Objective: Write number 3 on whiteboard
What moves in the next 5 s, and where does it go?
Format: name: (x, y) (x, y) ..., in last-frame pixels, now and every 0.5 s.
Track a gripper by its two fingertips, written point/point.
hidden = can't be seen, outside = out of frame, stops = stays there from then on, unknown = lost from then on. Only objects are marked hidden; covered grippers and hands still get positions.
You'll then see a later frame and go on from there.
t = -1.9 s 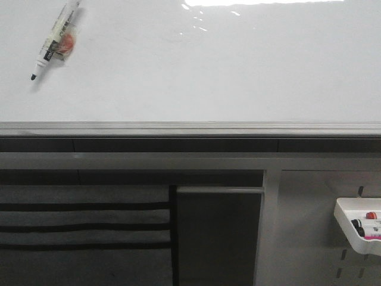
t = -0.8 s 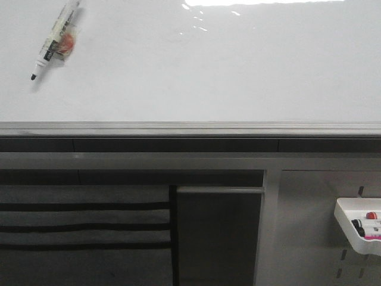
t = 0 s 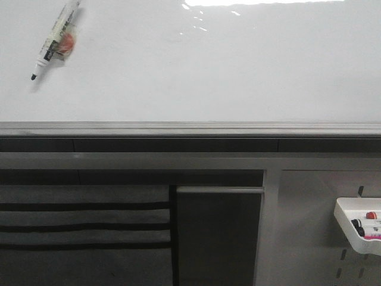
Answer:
white marker with taped red magnet: (58, 36) (58, 36) (58, 36) (58, 36) (58, 36) (58, 36) (59, 35) (59, 34) (56, 29) (49, 22) (98, 19)
left gripper: outside outside outside outside outside (5, 52)/(0, 33) (33, 57)/(24, 37) (58, 61)/(46, 40) (51, 57)/(41, 38) (31, 57)/(26, 37) (63, 70)/(66, 43)

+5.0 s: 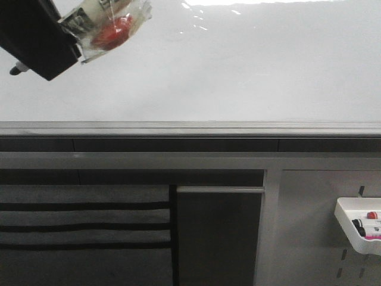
white marker with taped red magnet: (99, 18) (101, 18) (103, 18) (113, 25) (192, 5) (275, 3) (245, 10) (202, 53) (182, 60) (170, 24) (154, 5)
left gripper: (63, 70)/(67, 43) (63, 73)/(68, 46) (62, 76)/(69, 50) (63, 71)/(72, 53) outside outside outside outside outside outside outside
right gripper: outside outside (141, 2)/(151, 0) (143, 8)/(156, 7) outside outside outside (187, 60)/(201, 61) (192, 46)/(206, 47) outside outside

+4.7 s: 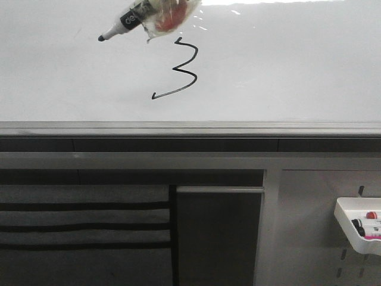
white marker with taped red magnet: (164, 4) (149, 6) (134, 8) (135, 9) (118, 5) (35, 8) (33, 26) stops
left gripper: outside outside (102, 64)/(102, 31) (104, 58)/(109, 33) (92, 51)/(94, 29) (30, 39)/(21, 21) (31, 58)/(30, 20) outside outside outside outside

